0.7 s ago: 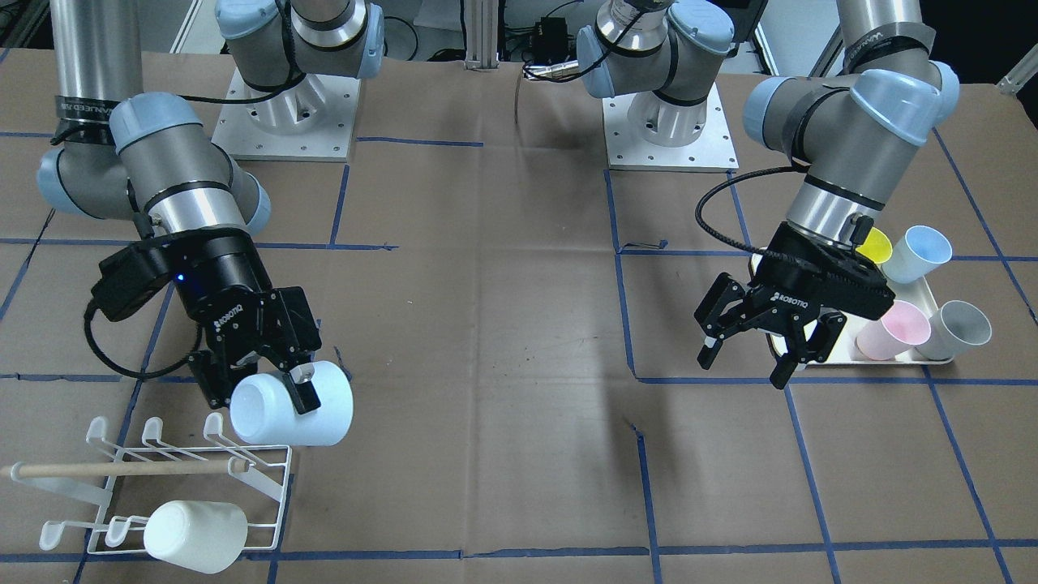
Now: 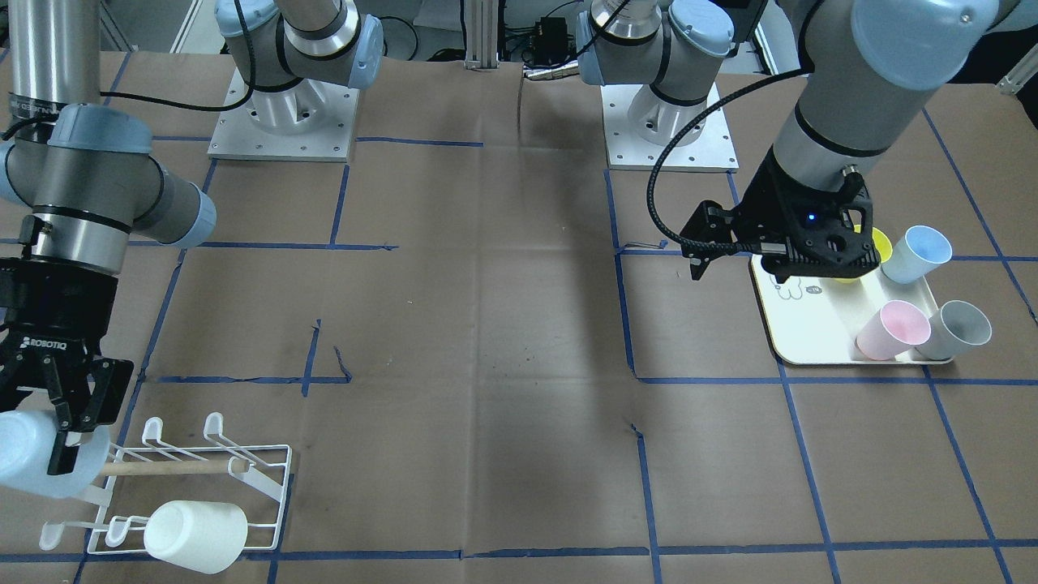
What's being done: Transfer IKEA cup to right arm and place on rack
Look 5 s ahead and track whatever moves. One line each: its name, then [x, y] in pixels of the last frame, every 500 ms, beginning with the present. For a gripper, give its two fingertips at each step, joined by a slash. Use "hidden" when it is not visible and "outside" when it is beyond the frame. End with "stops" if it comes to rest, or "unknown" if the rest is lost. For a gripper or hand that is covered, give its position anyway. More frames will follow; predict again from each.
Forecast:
pale blue cup: [45, 453] [28, 496] [22, 523] [32, 530] [52, 530] [73, 530] stops
robot's left gripper: [776, 281]/[700, 279] [765, 243]/[687, 239] stops
robot's right gripper: [61, 472]/outside [8, 525]/outside [2, 550]/outside [21, 554]/outside [36, 550]/outside [50, 542]/outside [32, 535]/outside outside [82, 432]/outside [223, 317]/[142, 322] [280, 233]/[203, 240]

